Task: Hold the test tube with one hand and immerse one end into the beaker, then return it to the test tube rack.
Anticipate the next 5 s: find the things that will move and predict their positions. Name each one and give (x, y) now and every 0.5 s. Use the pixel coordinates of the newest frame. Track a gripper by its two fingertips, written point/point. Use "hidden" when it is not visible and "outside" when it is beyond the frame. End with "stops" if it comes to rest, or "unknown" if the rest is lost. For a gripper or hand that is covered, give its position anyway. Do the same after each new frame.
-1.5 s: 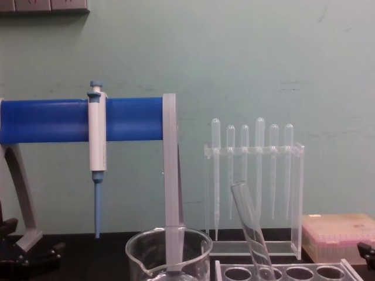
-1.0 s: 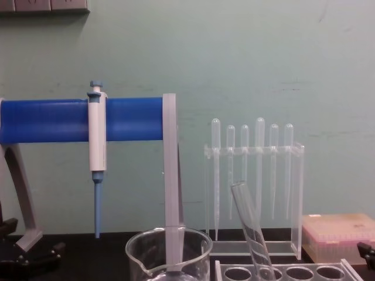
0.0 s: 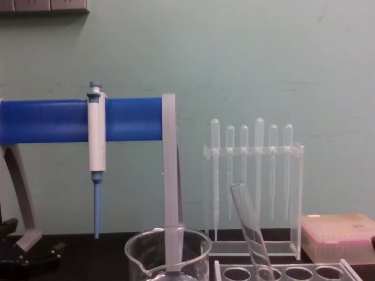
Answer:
glass test tube: (260, 253) (260, 253) (260, 253) (261, 242) (266, 216) (271, 190) (271, 181) stops
robot's right gripper: outside (294, 247)/(329, 208) (231, 250)/(264, 212) (225, 241)/(248, 219) (235, 228)/(244, 220) (249, 165)/(259, 161) (248, 147)/(258, 143) stops

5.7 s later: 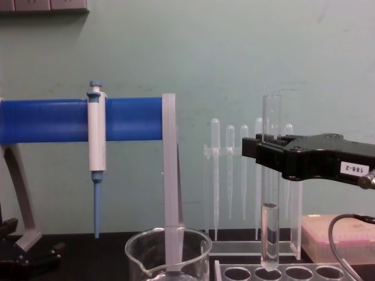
glass test tube: (271, 183) (271, 183) (271, 183) (270, 182) (236, 155) (192, 164) (171, 209) (175, 240) stops
robot's right gripper: (248, 148)/(258, 144) (248, 148)/(258, 144) (248, 148)/(258, 144) (248, 148)/(258, 144) (223, 120)/(234, 117) (160, 120)/(172, 117) (149, 181)/(160, 175) (154, 211)/(165, 205) stops

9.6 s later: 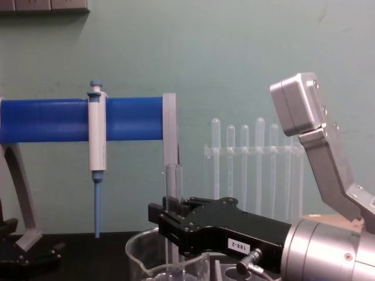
glass test tube: (175, 242) (175, 242) (175, 242) (175, 242) (175, 242) (175, 242) (175, 242) (175, 242) (175, 242) (175, 229) (176, 166)
robot's right gripper: (154, 212)/(165, 206) (154, 212)/(165, 206) (154, 212)/(165, 206) (154, 212)/(165, 206) (154, 212)/(165, 206) (154, 212)/(165, 206) (154, 212)/(165, 206) (154, 212)/(165, 206) (154, 212)/(165, 206) (154, 212)/(165, 206) (148, 152)/(160, 147)

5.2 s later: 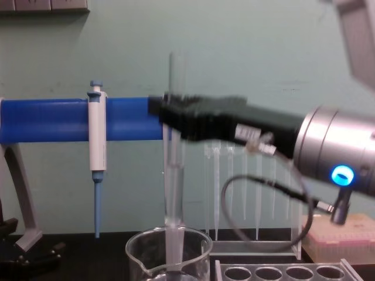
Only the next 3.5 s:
glass test tube: (176, 140) (252, 111) (279, 178) (272, 208) (265, 239) (263, 247) (262, 250) (261, 252)
robot's right gripper: (155, 107)/(166, 103) (233, 76)/(245, 74) (258, 141)/(269, 137) (253, 178)/(263, 174) (239, 213)/(249, 206) (235, 226)/(255, 212) (289, 238)/(332, 215) outside

